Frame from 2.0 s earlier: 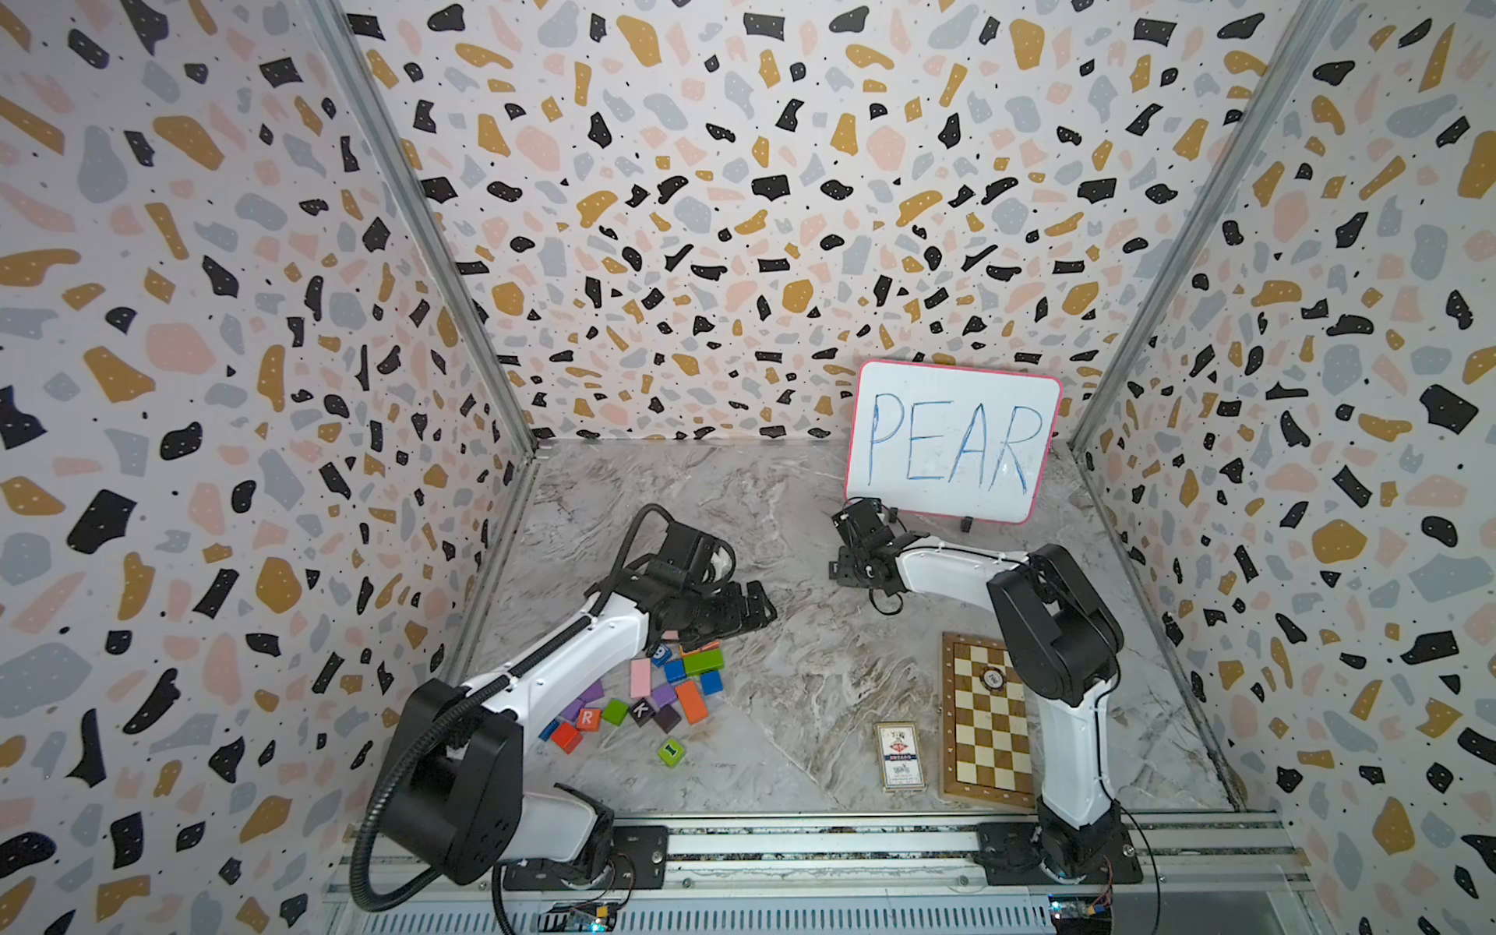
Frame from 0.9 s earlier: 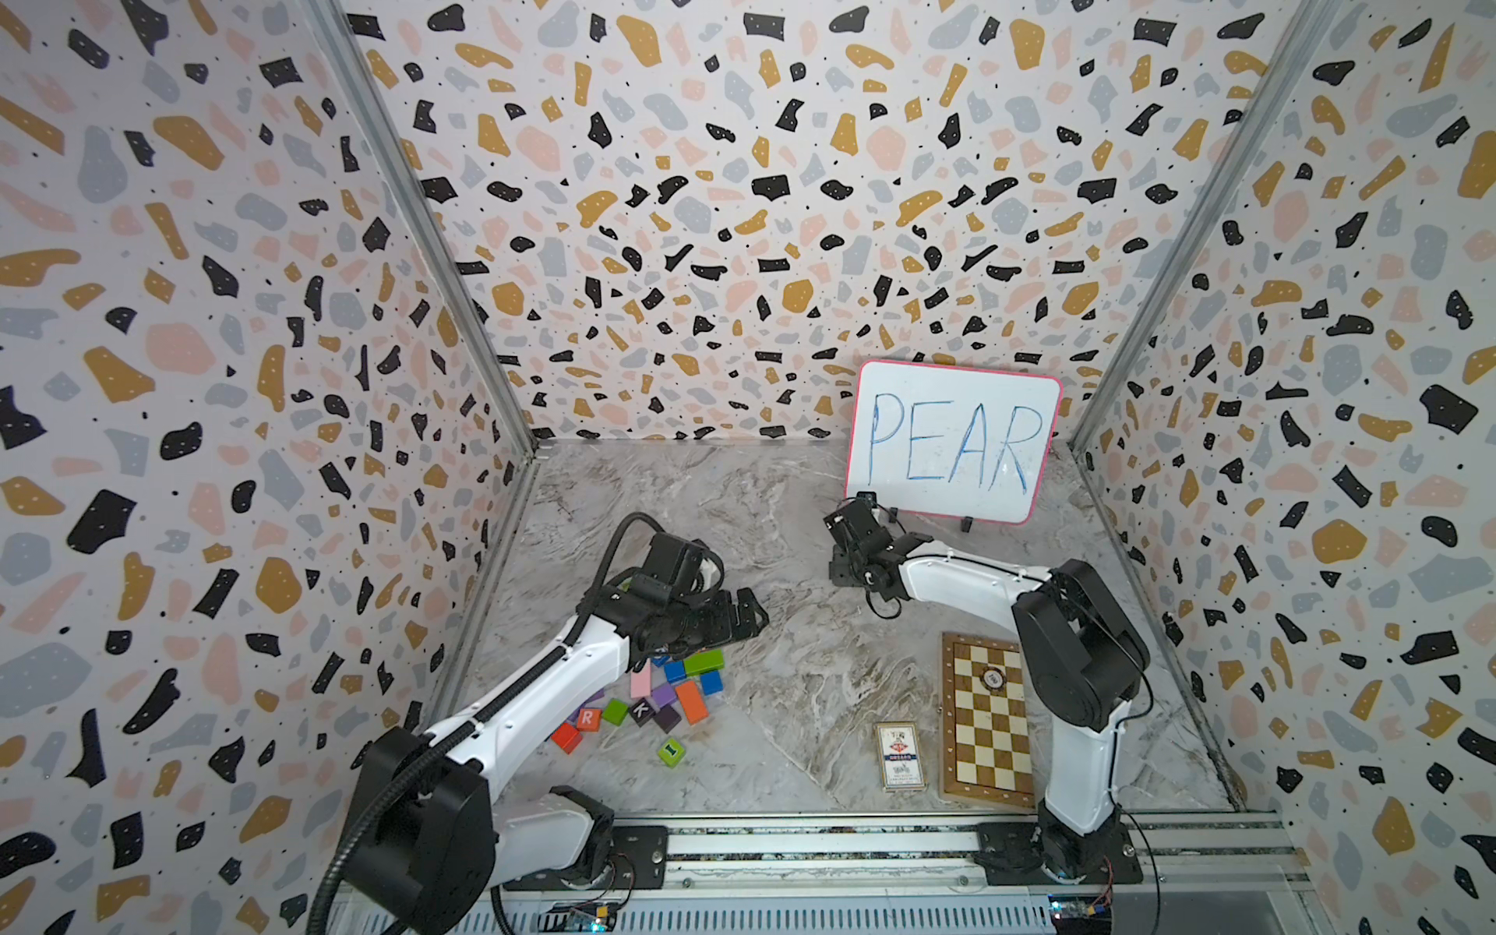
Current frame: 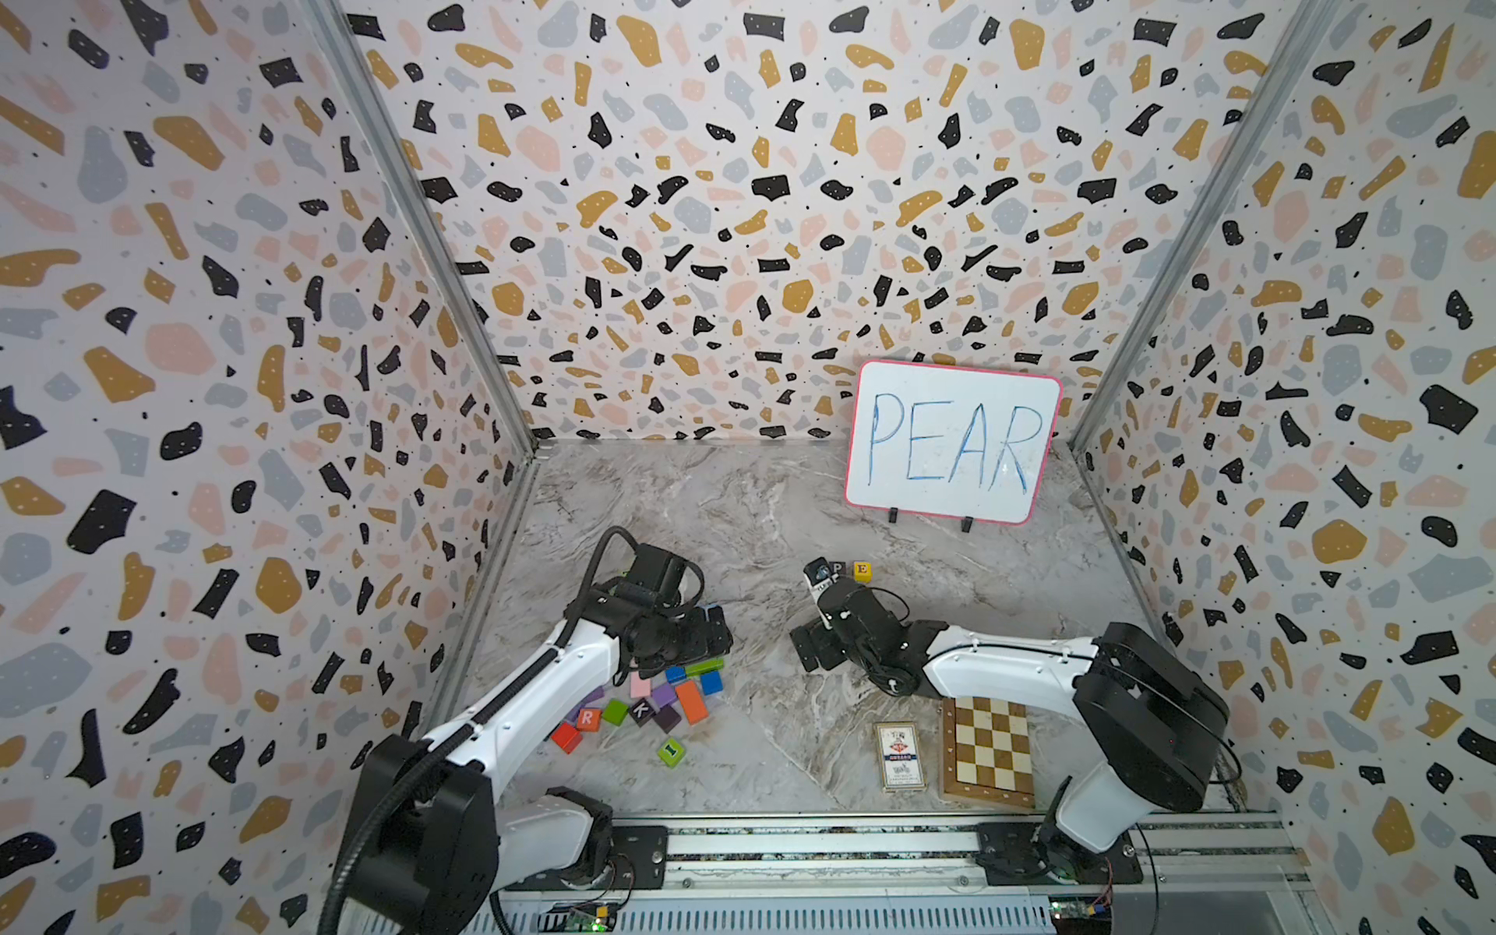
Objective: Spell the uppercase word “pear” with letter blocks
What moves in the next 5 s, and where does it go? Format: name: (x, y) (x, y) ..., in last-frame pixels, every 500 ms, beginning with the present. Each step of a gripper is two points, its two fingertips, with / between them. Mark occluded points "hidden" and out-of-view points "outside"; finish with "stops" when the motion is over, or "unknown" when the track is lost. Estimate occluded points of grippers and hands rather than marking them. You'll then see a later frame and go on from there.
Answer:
robot's left gripper: (678, 657)/(731, 641) (692, 626)/(723, 617) (686, 625)/(714, 618) (683, 631)/(708, 625) (684, 626)/(707, 620) (683, 625)/(703, 621) (683, 620)/(701, 617) (674, 624)/(693, 621) (676, 626)/(694, 623) (684, 618)/(700, 615) (737, 637)/(753, 636)
robot's right gripper: (794, 632)/(844, 604) (786, 636)/(833, 605) (784, 636)/(831, 604) (783, 637)/(830, 605) (783, 637)/(830, 605) (783, 636)/(830, 605) (782, 637)/(829, 606) (782, 637)/(828, 606) (782, 637)/(829, 607) (788, 635)/(836, 605) (827, 665)/(876, 638)

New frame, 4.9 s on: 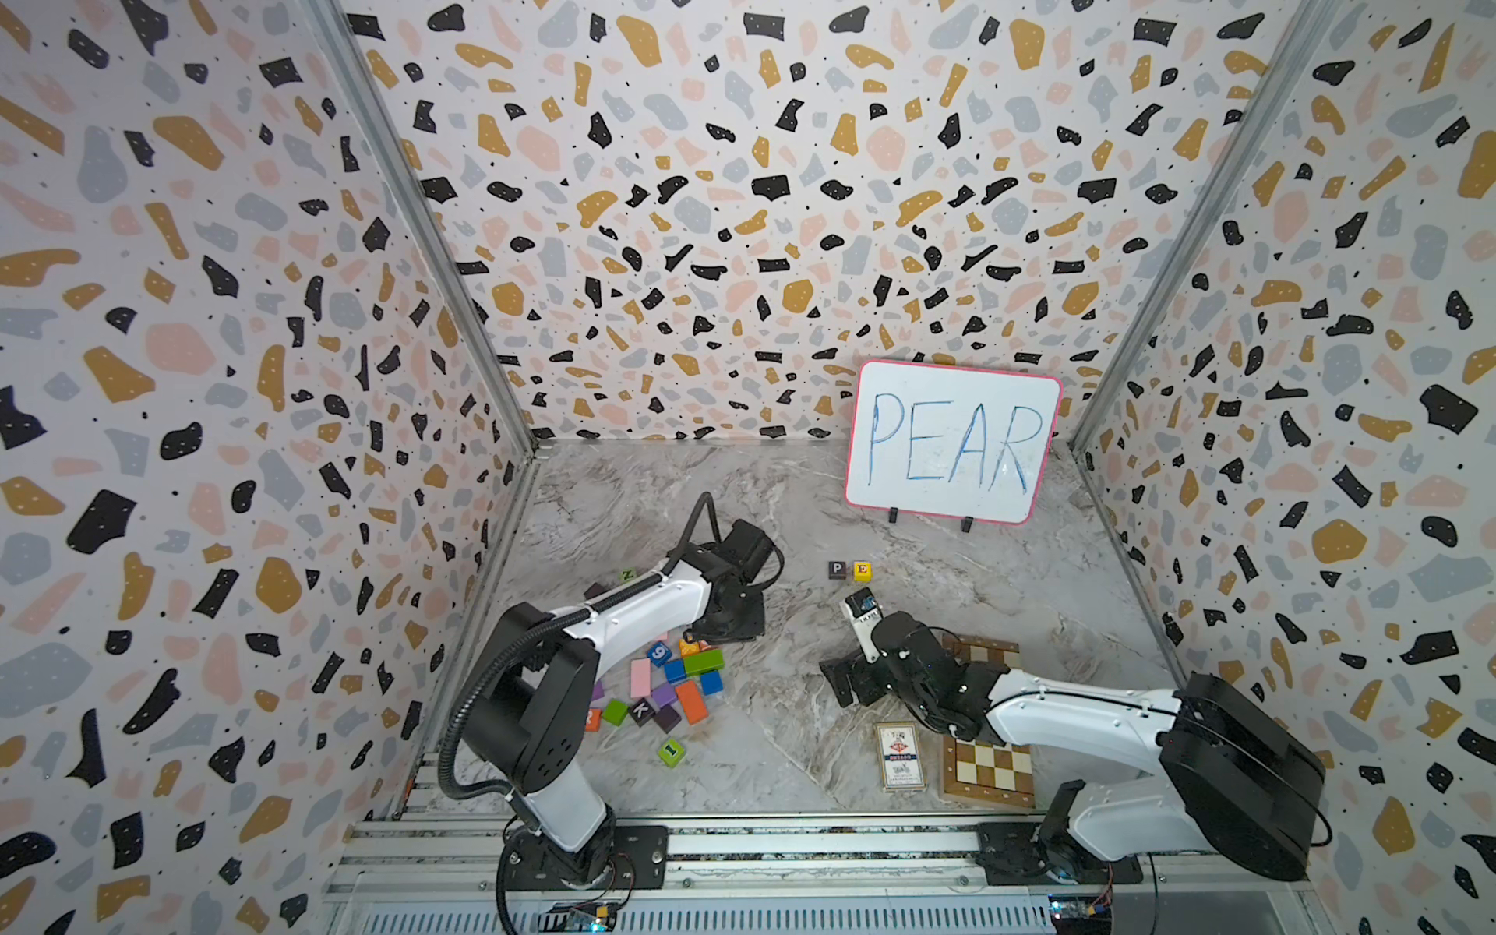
robot's left gripper: (730, 633)/(746, 631) (753, 655)/(769, 653) (751, 664)/(772, 661) (752, 669)/(777, 665) (765, 677)/(792, 673) (757, 657)/(790, 654) (750, 656)/(785, 655) (764, 665)/(794, 662) (738, 660)/(773, 652) (681, 670)/(730, 651) (679, 671)/(729, 652)
robot's right gripper: (823, 664)/(871, 637) (838, 664)/(888, 639) (839, 667)/(888, 642) (838, 666)/(888, 641) (841, 661)/(891, 638) (839, 664)/(888, 641) (835, 663)/(884, 641) (834, 662)/(883, 641) (800, 645)/(845, 640) (752, 660)/(795, 655) (762, 655)/(797, 652)

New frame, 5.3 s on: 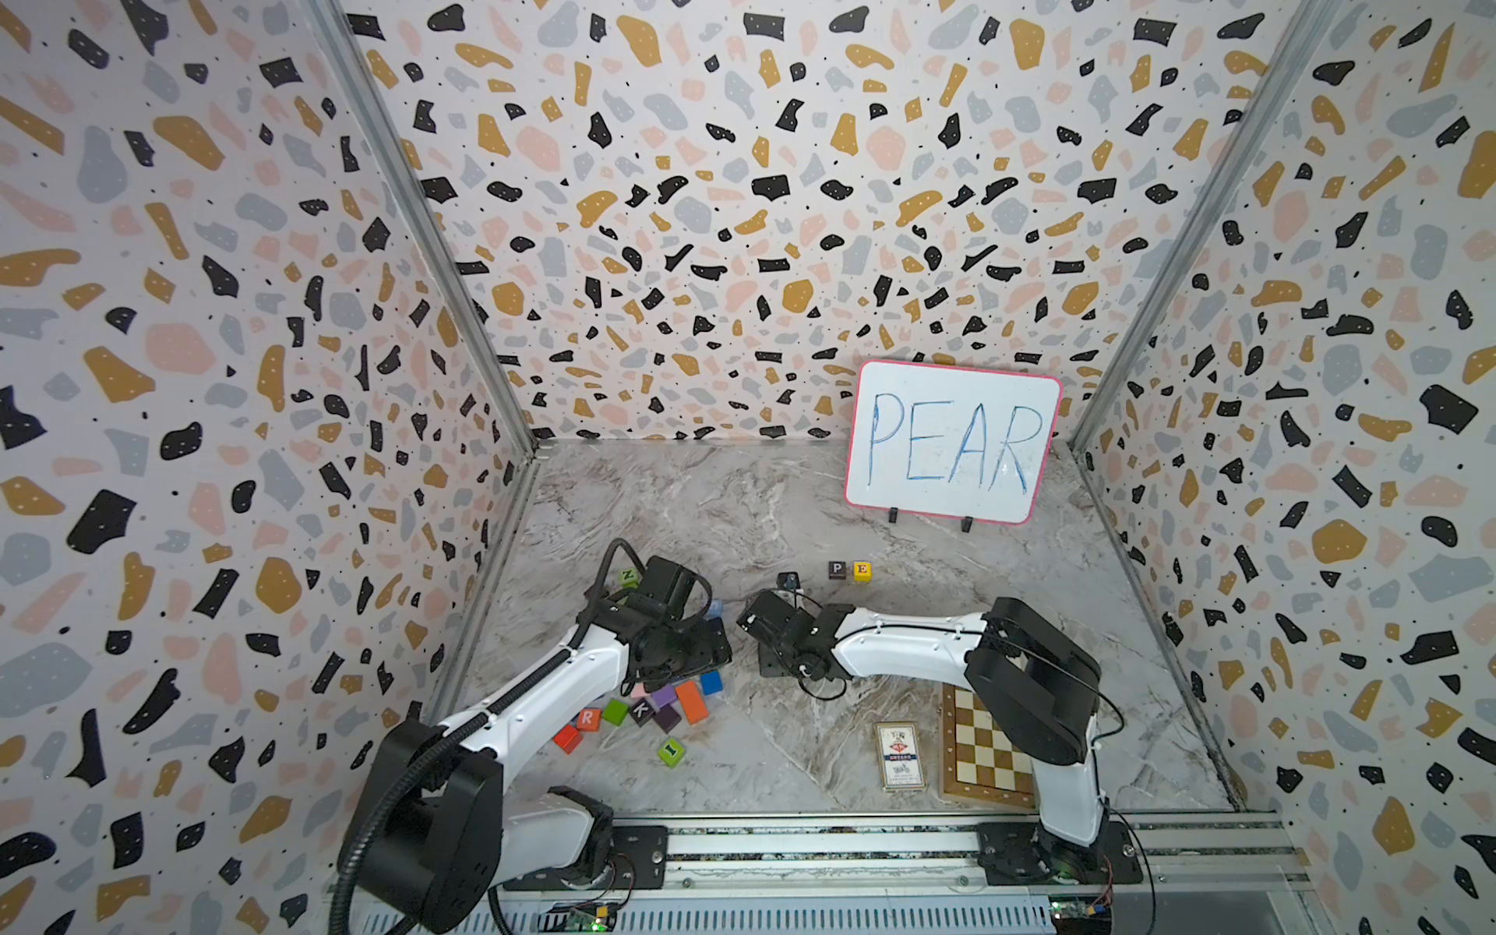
robot's left gripper: (679, 671)/(729, 652) (679, 671)/(729, 652) (677, 672)/(730, 652) (679, 669)/(734, 648) (723, 605)/(777, 588) stops
robot's right gripper: (766, 653)/(796, 651) (770, 653)/(793, 651) (773, 652)/(792, 650) (779, 648)/(796, 646) (850, 591)/(867, 592) (898, 567)/(915, 570) (887, 579)/(904, 580) (880, 570)/(897, 572) (881, 568)/(897, 570) (879, 569)/(900, 572) (880, 559)/(911, 562)

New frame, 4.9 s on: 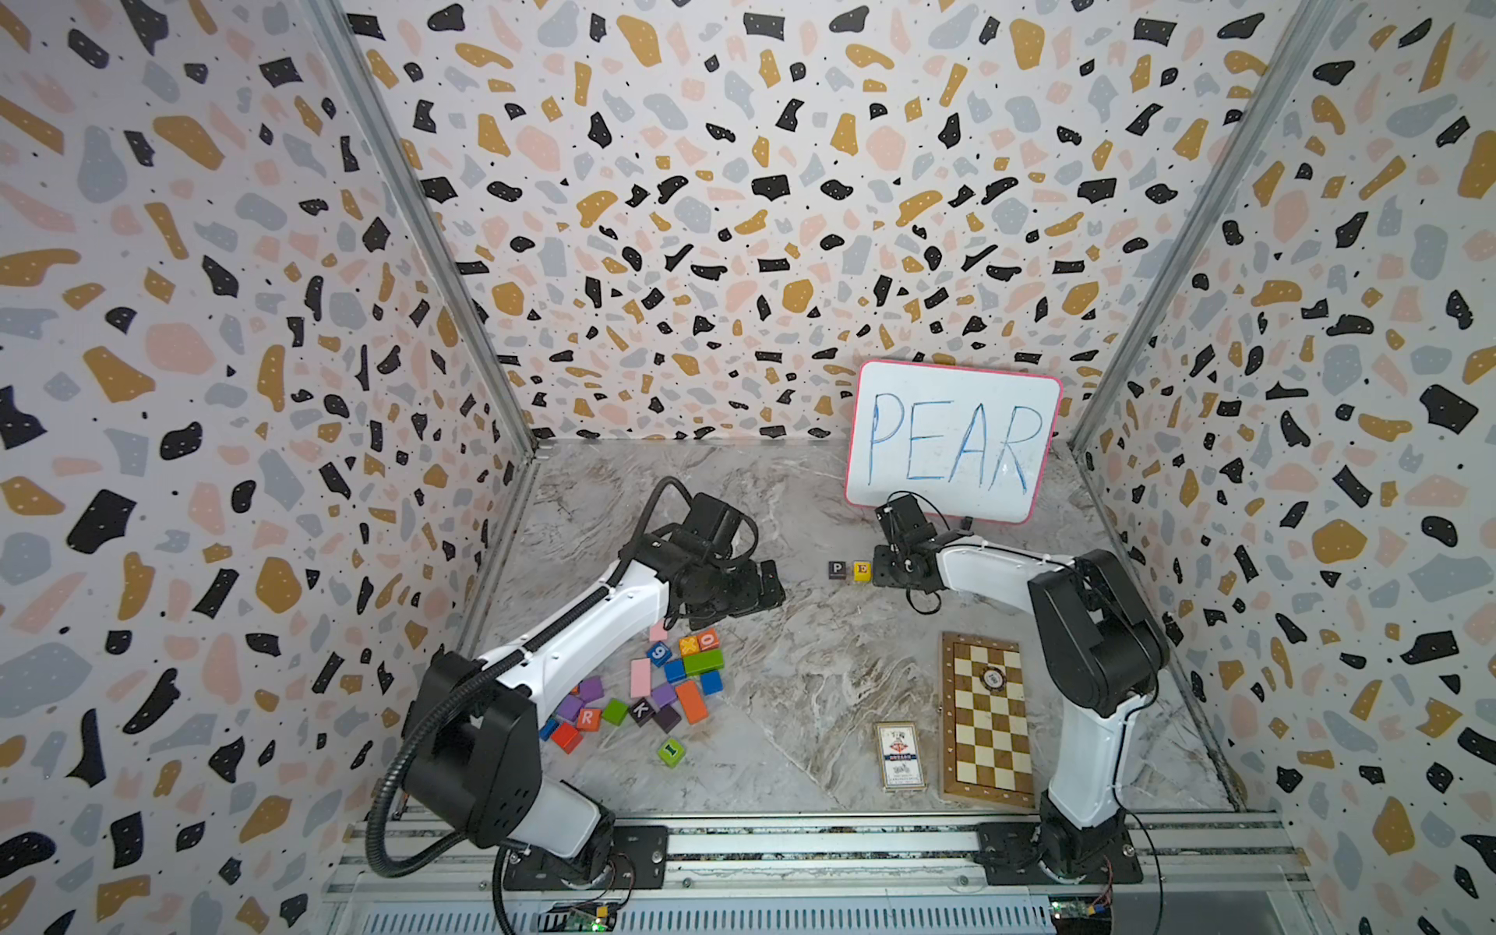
robot's left gripper: (728, 612)/(783, 596) (681, 617)/(737, 594) (582, 691)/(627, 655) (567, 721)/(596, 687) (570, 724)/(594, 695) (577, 728)/(598, 703) stops
robot's right gripper: (880, 568)/(907, 571) (809, 549)/(856, 535) (733, 627)/(774, 590) (730, 654)/(767, 613) stops

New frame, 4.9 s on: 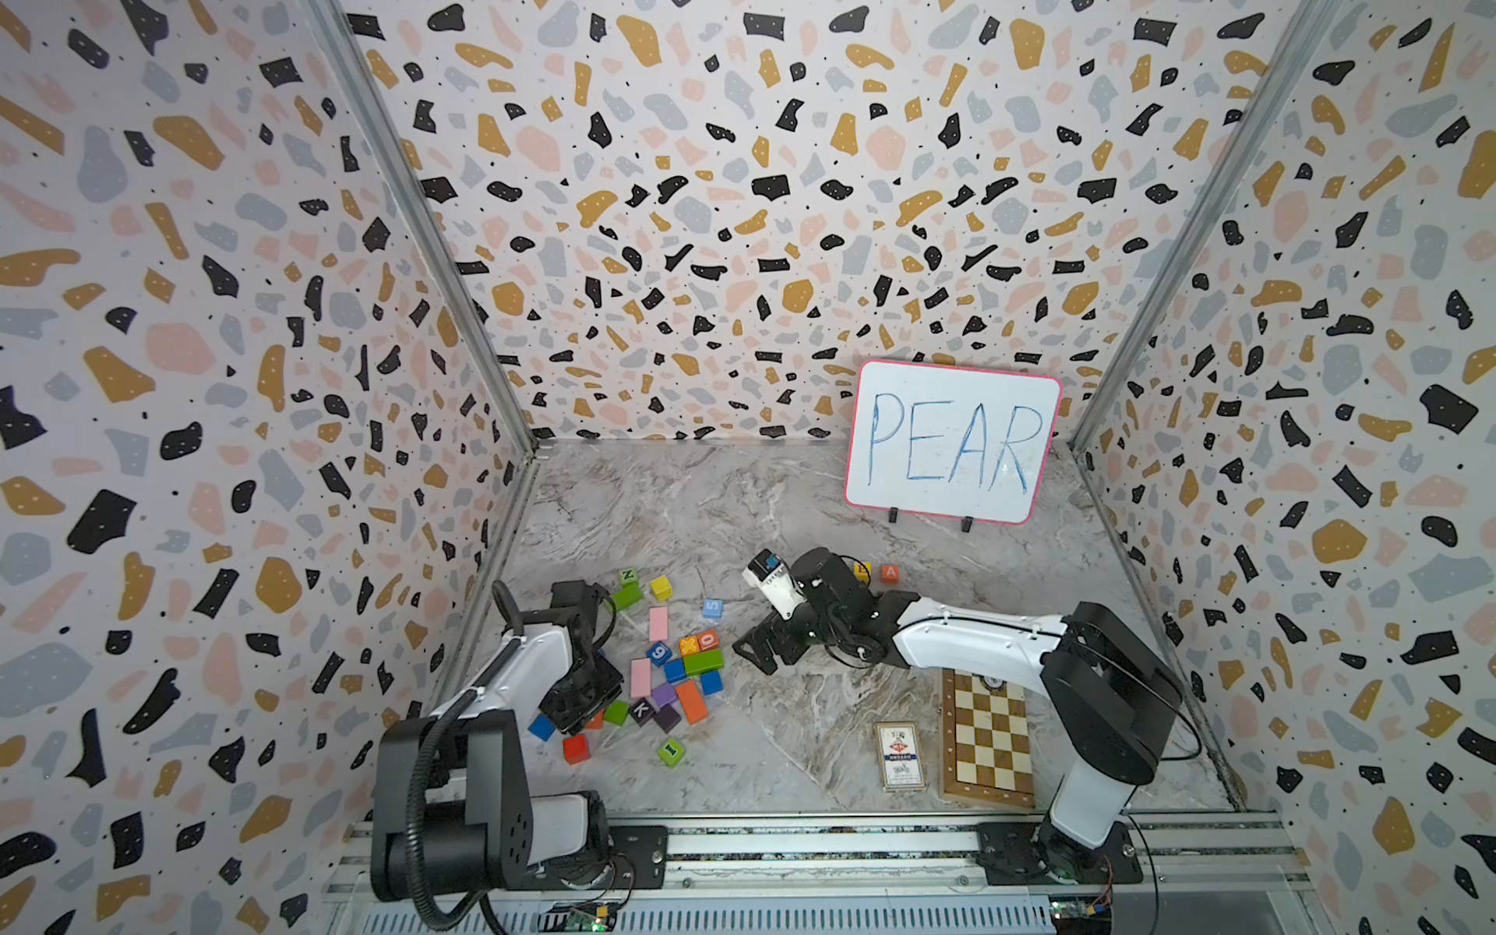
orange R block: (594, 715) (596, 713) (601, 711) (603, 703) hidden (769, 662) (771, 660) hidden (776, 643) hidden hidden
robot's left gripper: (580, 727)/(602, 707) (581, 725)/(607, 701) (588, 720)/(608, 701) (588, 713)/(604, 698) (639, 692)/(655, 680) (753, 666)/(768, 657) (762, 665)/(797, 642) (780, 669)/(814, 648) (758, 646)/(797, 624) (668, 664)/(713, 633) (661, 668)/(708, 636)
robot's right gripper: (735, 648)/(772, 612) (735, 648)/(772, 613) (735, 649)/(772, 613) (737, 646)/(775, 611) (779, 619)/(821, 594) (853, 632)/(898, 624) (853, 631)/(898, 623) (854, 633)/(900, 625) (845, 642)/(889, 638) (767, 647)/(808, 640) (767, 642)/(795, 637)

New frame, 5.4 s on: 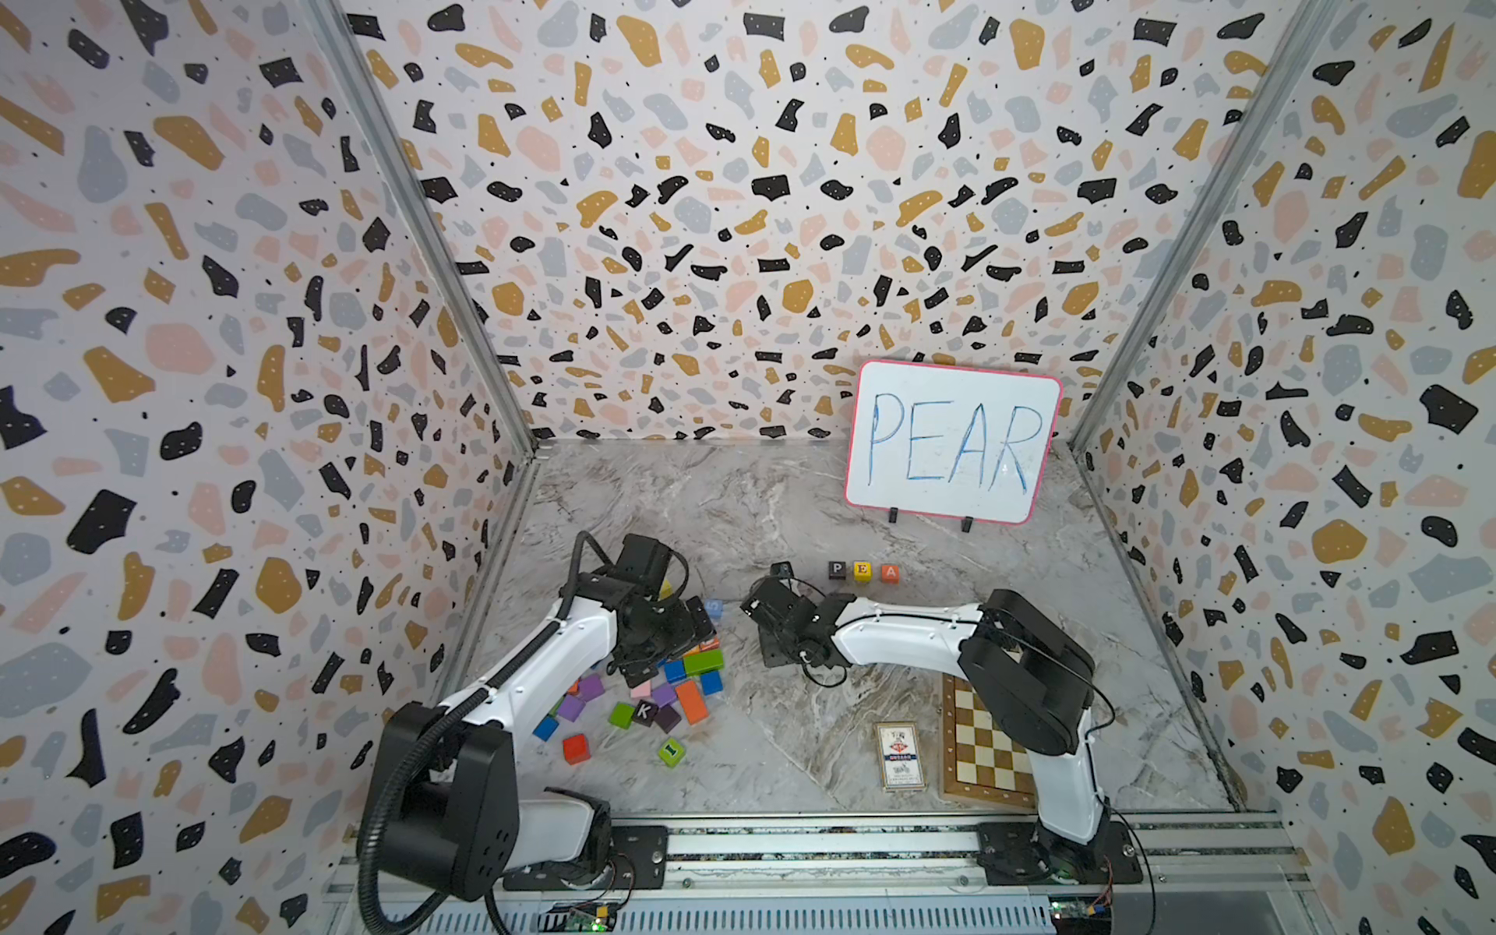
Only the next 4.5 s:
robot's left gripper: (659, 669)/(711, 636) (700, 632)/(753, 607) (719, 623)/(771, 600) (720, 621)/(772, 600) (720, 621)/(772, 600) (721, 620)/(772, 598) (721, 620)/(772, 598) (715, 614)/(767, 595) (623, 589)/(686, 588) (599, 593)/(656, 594)
robot's right gripper: (773, 640)/(792, 637) (894, 568)/(913, 569) (913, 577)/(930, 579) (907, 569)/(923, 571) (908, 571)/(926, 572) (907, 571)/(929, 572) (910, 570)/(930, 572) (900, 561)/(938, 565) (945, 577)/(995, 570) (973, 589)/(1034, 585)

